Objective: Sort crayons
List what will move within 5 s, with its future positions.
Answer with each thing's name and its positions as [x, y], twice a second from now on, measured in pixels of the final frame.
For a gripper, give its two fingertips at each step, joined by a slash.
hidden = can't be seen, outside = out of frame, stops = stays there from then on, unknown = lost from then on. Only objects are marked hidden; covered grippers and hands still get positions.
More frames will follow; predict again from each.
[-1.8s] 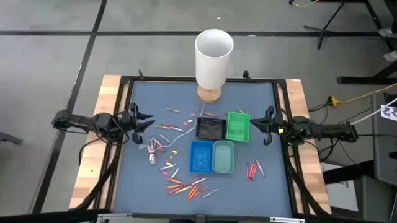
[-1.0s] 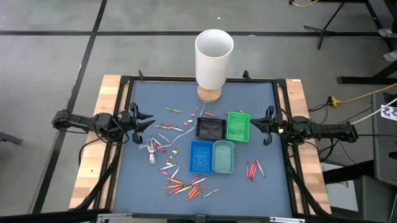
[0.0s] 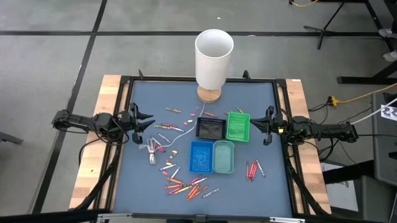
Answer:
robot's right gripper: [250, 121]/[250, 121] [252, 118]/[252, 115] [258, 106]/[261, 100] [256, 87]/[262, 83] [245, 93]/[250, 89] [240, 105]/[243, 100] [239, 109]/[242, 104] [240, 110]/[243, 105] [243, 109]/[245, 104] stops

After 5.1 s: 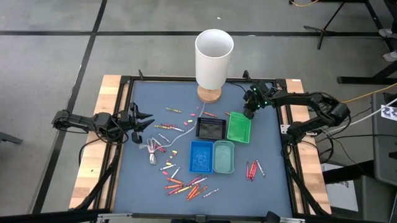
yellow crayon: hidden hidden hidden [237, 119] [237, 122] [237, 127] stops
robot's left gripper: [154, 116]/[154, 120] [154, 116]/[154, 120] [154, 116]/[154, 120] [154, 116]/[154, 120] [154, 116]/[154, 120] [153, 112]/[154, 116] [156, 106]/[157, 110] [171, 97]/[172, 101] [179, 101]/[180, 104] [174, 108]/[175, 111] [171, 109]/[171, 113]
robot's right gripper: [245, 106]/[245, 106] [248, 100]/[248, 99] [238, 112]/[238, 112] [235, 123]/[235, 122] [233, 125]/[233, 121] [228, 119]/[229, 113] stops

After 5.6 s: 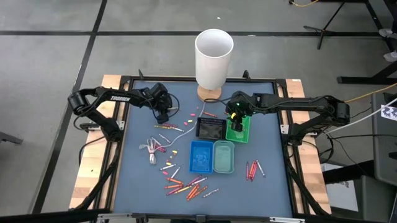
yellow crayon: [172, 109] [174, 111] [177, 113] [190, 116] [200, 115] [201, 113] [202, 111] [203, 110] [203, 110] [210, 113] [221, 119]
robot's left gripper: [169, 109]/[170, 112] [169, 110]/[169, 110] [175, 115]/[175, 115] [189, 117]/[189, 117] [199, 115]/[199, 115] [201, 111]/[200, 112] [201, 110]/[201, 110] [201, 110]/[201, 110] [201, 110]/[201, 111] [200, 111]/[200, 115] [200, 112]/[200, 116]
robot's right gripper: [227, 118]/[228, 112] [227, 118]/[228, 112] [227, 118]/[228, 112] [222, 117]/[222, 112] [211, 112]/[212, 106] [206, 111]/[205, 105] [201, 112]/[201, 105] [201, 112]/[200, 107] [200, 109]/[200, 109] [211, 110]/[211, 109] [239, 126]/[239, 125]

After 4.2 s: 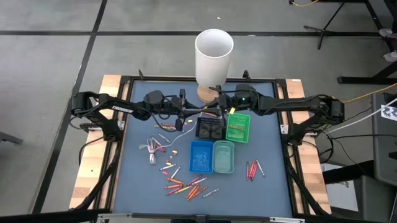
yellow crayon: [203, 110] [215, 116] [226, 122] [235, 126] [235, 127] [236, 127] [236, 130] stops
robot's right gripper: [201, 110]/[201, 109] [224, 117]/[224, 116] [239, 126]/[239, 124] [240, 119]/[241, 114] [242, 104]/[244, 100] [239, 111]/[240, 107] [234, 115]/[235, 111] [233, 117]/[234, 113] stops

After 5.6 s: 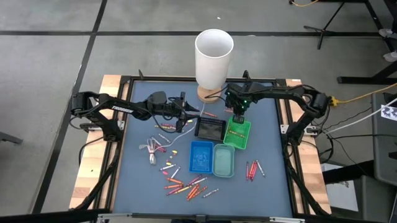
orange crayon: [231, 111] [226, 112] [217, 121] [210, 128] [210, 131] stops
robot's right gripper: [235, 112]/[235, 112] [230, 110]/[230, 110] [220, 124]/[220, 123] [215, 126]/[215, 123] [213, 117]/[213, 112] [215, 110]/[215, 106] [215, 112]/[215, 108] [216, 114]/[216, 110] [213, 112]/[214, 108] [215, 112]/[215, 108] [213, 114]/[213, 110]

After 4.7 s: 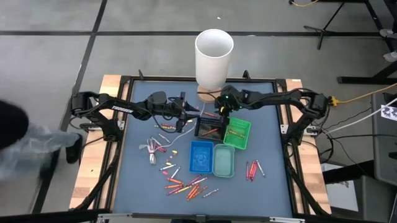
orange crayon: [211, 115] [211, 115] [211, 115] [211, 115] [212, 113] [213, 110] [220, 116] [215, 125] [211, 134] [208, 137] [208, 136]
robot's left gripper: [200, 112]/[200, 116] [200, 112]/[200, 116] [200, 112]/[200, 116] [200, 112]/[200, 116] [200, 112]/[200, 116] [200, 112]/[200, 116] [200, 112]/[200, 116] [200, 112]/[200, 116] [200, 112]/[200, 116] [197, 113]/[197, 117] [184, 120]/[184, 123]
robot's right gripper: [214, 112]/[215, 108] [212, 116]/[212, 112] [212, 117]/[212, 114] [212, 116]/[212, 115] [213, 113]/[213, 113] [217, 110]/[217, 109] [222, 117]/[222, 117] [223, 113]/[223, 113] [221, 115]/[221, 114] [215, 131]/[215, 130] [212, 132]/[212, 129]

